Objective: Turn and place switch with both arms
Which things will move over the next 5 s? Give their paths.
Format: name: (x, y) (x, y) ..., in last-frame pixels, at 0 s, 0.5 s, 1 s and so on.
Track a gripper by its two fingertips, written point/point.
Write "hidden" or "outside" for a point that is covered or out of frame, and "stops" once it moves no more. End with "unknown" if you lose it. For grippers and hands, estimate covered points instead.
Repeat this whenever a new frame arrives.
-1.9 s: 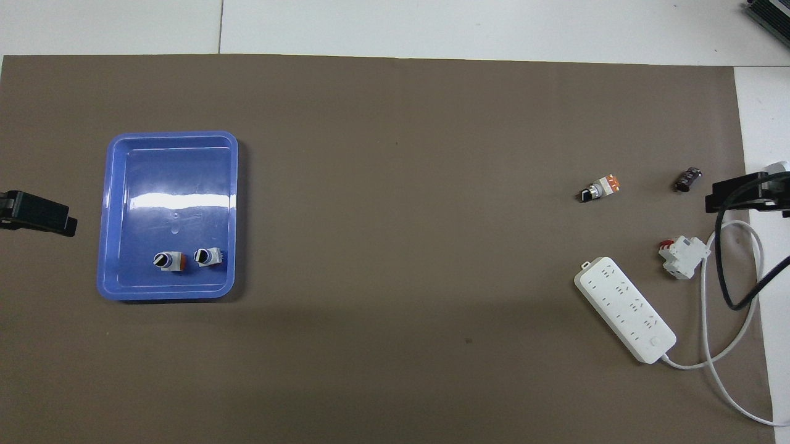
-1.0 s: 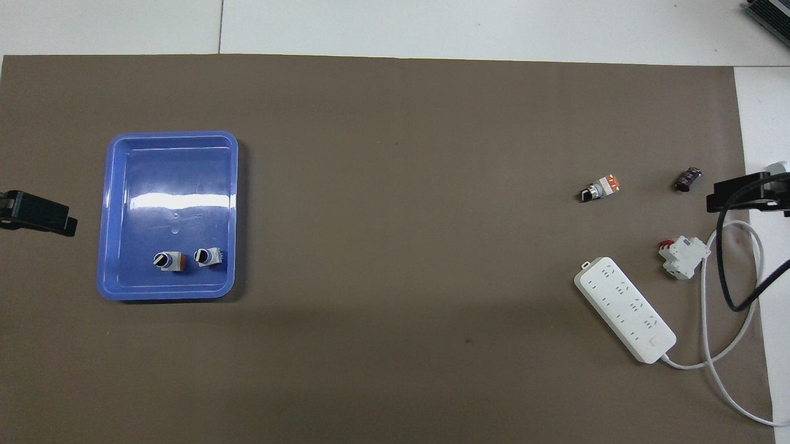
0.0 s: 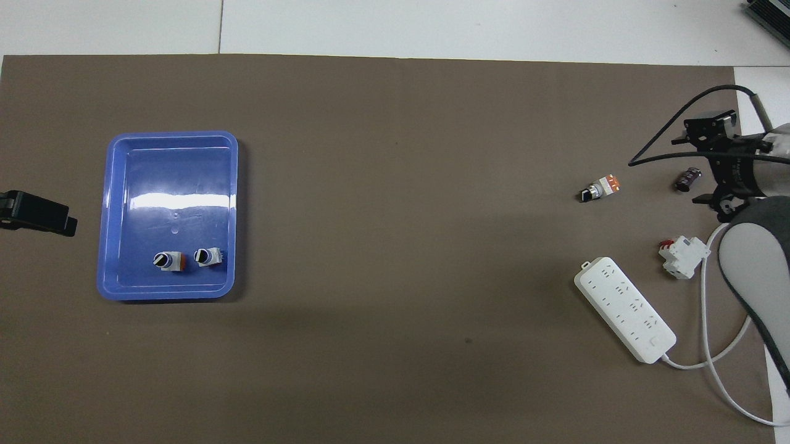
white and orange rotary switch with black knob: (600, 189) (600, 189) (600, 189) (598, 184) (599, 188) (608, 178) (570, 179) (458, 213) (354, 241) (354, 240) (356, 231)
robot's left gripper: (67, 226)/outside (67, 226)/outside (67, 226)/outside (67, 226)/outside (67, 226)/outside (67, 226)/outside (67, 226)/outside (69, 228)/outside (118, 227)/(61, 224) (202, 220)/(161, 218) (281, 247)/(251, 241)
robot's right gripper: (709, 195)/(688, 140) (651, 211)/(652, 162) (625, 216)/(623, 173) (619, 209)/(614, 167) (612, 204)/(608, 168) (611, 192)/(608, 174) (608, 181)/(601, 159) (466, 225)/(456, 197) (355, 258)/(347, 227) (361, 258)/(353, 228) (361, 247)/(355, 216)

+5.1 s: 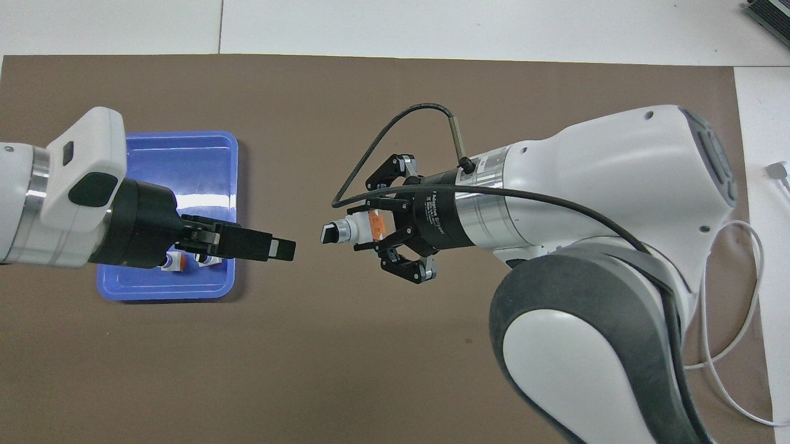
white and orange rotary switch with black knob: (355, 228) (355, 228) (355, 228) (355, 228) (355, 228) (357, 227) (362, 219) (365, 205) (365, 202) (366, 204) (351, 206)
robot's left gripper: (290, 249)/(263, 244) (324, 229)/(295, 226) (333, 231)/(307, 228) (334, 233)/(313, 230) (330, 235)/(325, 235) (332, 233)/(328, 237) (337, 222)/(335, 230) (338, 201)/(339, 209) (338, 198)/(339, 207) (336, 195)/(337, 203) (329, 203)/(330, 211)
robot's right gripper: (360, 244)/(354, 213) (360, 244)/(354, 213) (359, 244)/(353, 213) (359, 245)/(353, 214) (360, 244)/(354, 213) (361, 244)/(355, 213) (366, 238)/(361, 207) (369, 222)/(365, 190) (369, 219)/(365, 188) (373, 236)/(364, 188) (401, 260)/(376, 193)

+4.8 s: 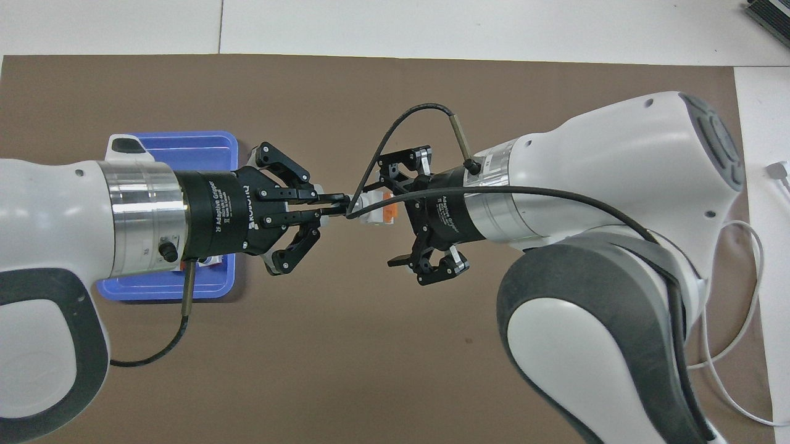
white and orange rotary switch with black knob: (367, 206) (324, 205) (247, 210) (196, 217) (176, 212) (178, 218) stops
robot's left gripper: (337, 198)/(339, 206) (295, 196)/(296, 203) (219, 206)/(219, 213) (161, 200)/(158, 205) (160, 200)/(156, 204) (161, 205)/(158, 209) (159, 194)/(139, 216) (164, 174)/(125, 206) (175, 149)/(122, 166) (166, 144)/(103, 151) (110, 176)/(38, 166)
robot's right gripper: (392, 258)/(369, 191) (434, 256)/(405, 187) (514, 220)/(474, 164) (609, 196)/(552, 163) (721, 197)/(654, 180) (785, 222)/(715, 207) (782, 226)/(710, 217) (776, 226)/(701, 222) (784, 228)/(709, 223) stops

